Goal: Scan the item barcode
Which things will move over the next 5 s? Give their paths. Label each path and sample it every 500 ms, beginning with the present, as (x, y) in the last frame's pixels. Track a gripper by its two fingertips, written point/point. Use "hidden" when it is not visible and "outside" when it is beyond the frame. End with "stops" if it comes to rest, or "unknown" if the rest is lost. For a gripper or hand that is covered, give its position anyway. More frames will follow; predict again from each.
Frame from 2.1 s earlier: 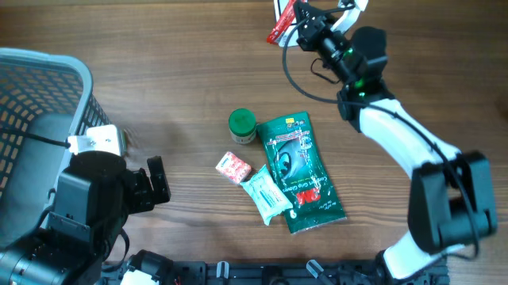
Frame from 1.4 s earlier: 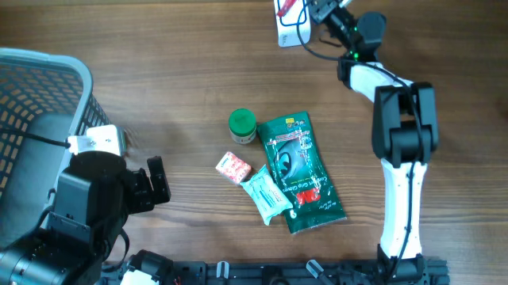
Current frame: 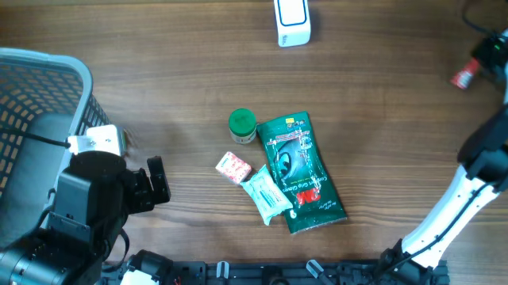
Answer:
red stick sachet: (472, 67) (481, 78) (490, 88) (498, 98) (498, 98) (498, 98) (498, 98) (498, 98) (498, 98) (498, 98) hidden
small jar with green lid: (242, 126) (242, 126) (242, 126) (242, 126) (242, 126) (258, 135) (315, 89) (293, 156) (301, 139) hidden hidden
robot's right gripper: (492, 58)/(493, 58) outside (311, 52)/(348, 74) (224, 120)/(261, 120) (226, 127)/(257, 130) (247, 136)/(271, 138) (297, 85)/(323, 95) (278, 151)/(298, 166) (286, 133)/(307, 141) (296, 7)/(322, 1) outside

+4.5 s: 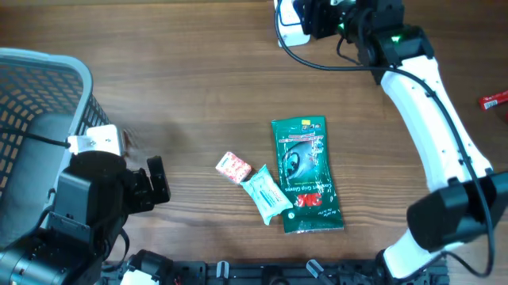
small jar with green lid: hidden hidden hidden (492, 100) (496, 139) hidden (497, 147) stops
robot's right gripper: (296, 1)/outside outside outside (490, 98)/outside (497, 126)/outside (393, 88)/(433, 107) (253, 182)/(293, 186) (216, 209)/(258, 210) (243, 205)/(278, 196) (258, 200)/(258, 200) (239, 180)/(271, 169)

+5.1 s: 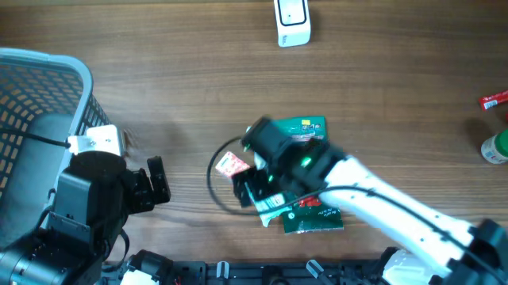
light teal wipes packet: (266, 196) (265, 190) (246, 170) (231, 155) (255, 107) (295, 30) (303, 27) (310, 24) (427, 48) (481, 101) (479, 105)
robot's right gripper: (238, 194)/(274, 180) (267, 198)/(269, 197) (247, 164)/(248, 163) (235, 171)/(234, 170) (256, 113)/(258, 111) (299, 50)/(302, 49) (310, 27)/(312, 26) (315, 26)/(317, 25) (427, 46)/(430, 46) (480, 97)/(482, 98) (477, 23)/outside

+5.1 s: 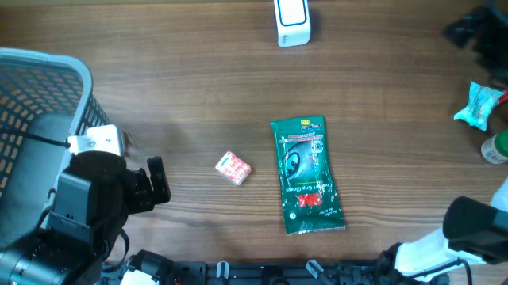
small red and white tissue pack: (233, 168) (233, 168) (232, 168) (230, 168) (228, 168) (228, 167) (234, 180) (256, 254) (233, 200) hidden hidden
robot's right gripper: (443, 31)/(477, 57) (265, 122)/(300, 137) (226, 167)/(250, 181) (225, 169)/(245, 182) (220, 174)/(239, 185) (224, 177)/(237, 184) (235, 164)/(236, 164) (259, 243)/(258, 241) (245, 201)/(246, 199) (298, 103)/(307, 105) (284, 91)/(294, 105)

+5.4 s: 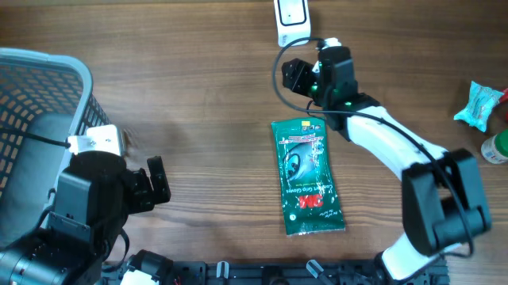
small red and white tissue pack: hidden hidden hidden (312, 110) (312, 111) (310, 114) (314, 108) (317, 79) hidden hidden hidden
robot's right gripper: (285, 67)/(306, 73) (286, 64)/(306, 64) (300, 77)/(300, 77) (289, 85)/(321, 100) (326, 93)/(354, 91) (309, 106)/(313, 104) (313, 86)/(314, 87) (327, 82)/(327, 83) outside outside (442, 33)/(443, 33)

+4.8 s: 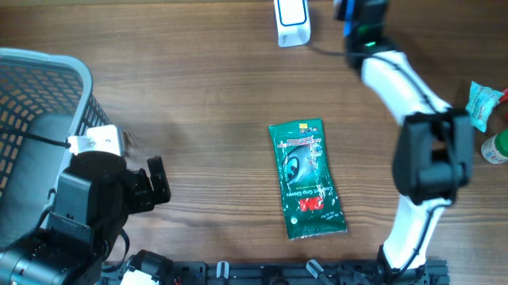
green 3M glove package: (306, 178) (306, 178) (306, 178) (294, 172) (273, 163) (252, 154) (245, 142) (257, 139) (276, 137) (286, 139) (272, 139)
robot's left gripper: (105, 169)/(159, 161) (105, 169)/(159, 161) (105, 169)/(159, 161) (105, 169)/(159, 161) (105, 169)/(159, 161) (105, 169)/(159, 161) (105, 169)/(159, 161) (105, 169)/(159, 161) (180, 126)/(221, 122) (228, 88)/(244, 90) (241, 84)/(246, 88)
robot's right gripper: outside (461, 61)/(484, 75) (360, 68)/(398, 84) (271, 172)/(307, 164) (277, 177)/(278, 177) (246, 148)/(247, 148) (244, 142)/(243, 142) (248, 138)/(248, 137) (271, 128)/(271, 129) (284, 131)/(284, 131) (264, 137)/(263, 136)

